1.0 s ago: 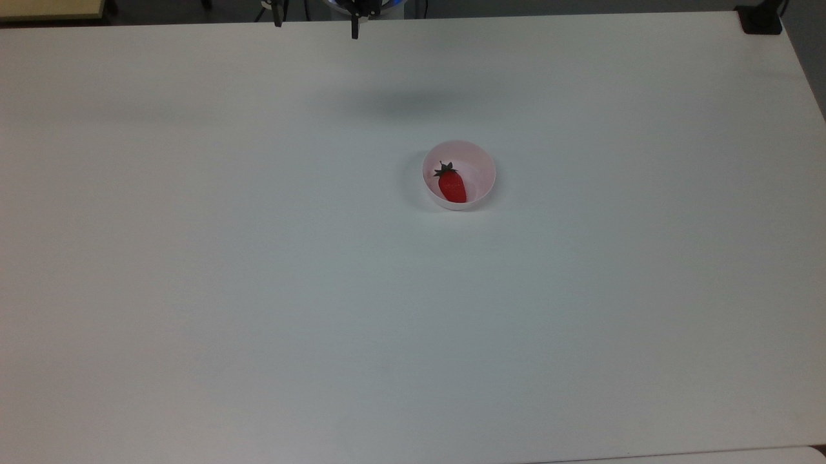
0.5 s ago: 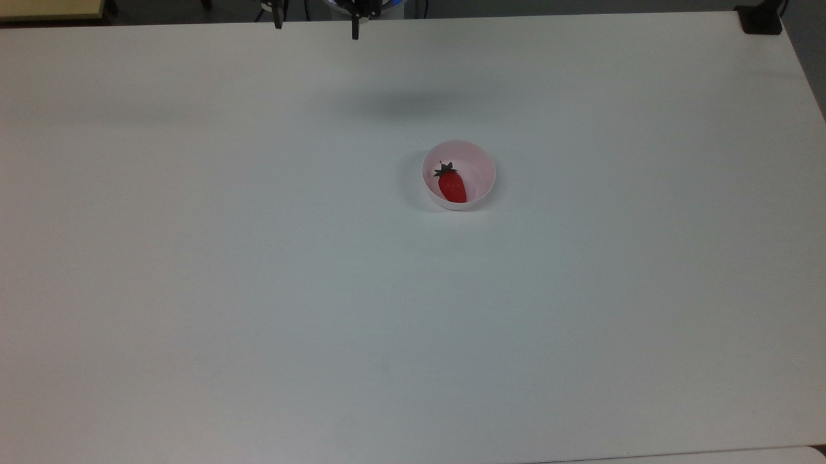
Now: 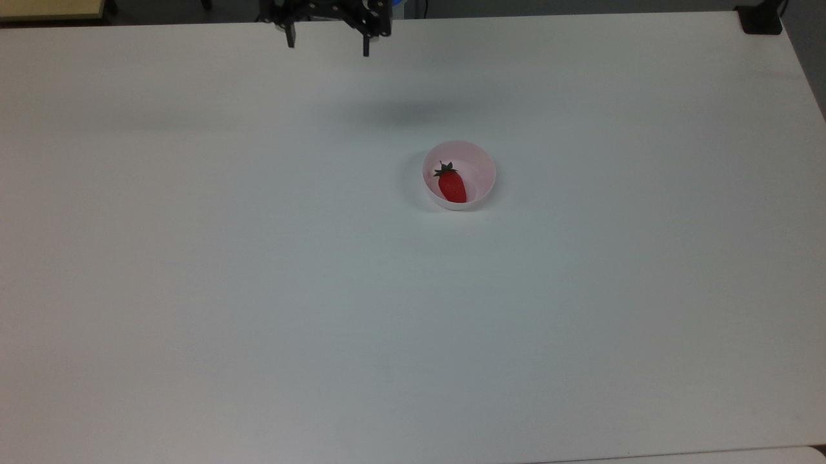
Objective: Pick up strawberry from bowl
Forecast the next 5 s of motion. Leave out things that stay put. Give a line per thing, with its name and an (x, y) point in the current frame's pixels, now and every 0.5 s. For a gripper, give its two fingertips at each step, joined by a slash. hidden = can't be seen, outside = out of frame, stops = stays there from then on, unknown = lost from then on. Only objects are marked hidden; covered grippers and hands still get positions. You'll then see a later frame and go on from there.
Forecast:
red strawberry: (450, 183) (450, 183) (450, 183) (450, 183) (450, 183) (450, 184) (452, 171) (406, 170) (347, 191) (321, 210) (319, 212)
black two-finger gripper: (292, 46)/(366, 55) (357, 96)/(424, 104) (406, 138)/(461, 148) (427, 170)/(471, 180) (429, 178)/(471, 188) (436, 183)/(465, 191) (436, 168)/(467, 176) (390, 169)/(422, 175) (330, 190)/(365, 194) (304, 205)/(347, 209) (281, 151)/(349, 158)

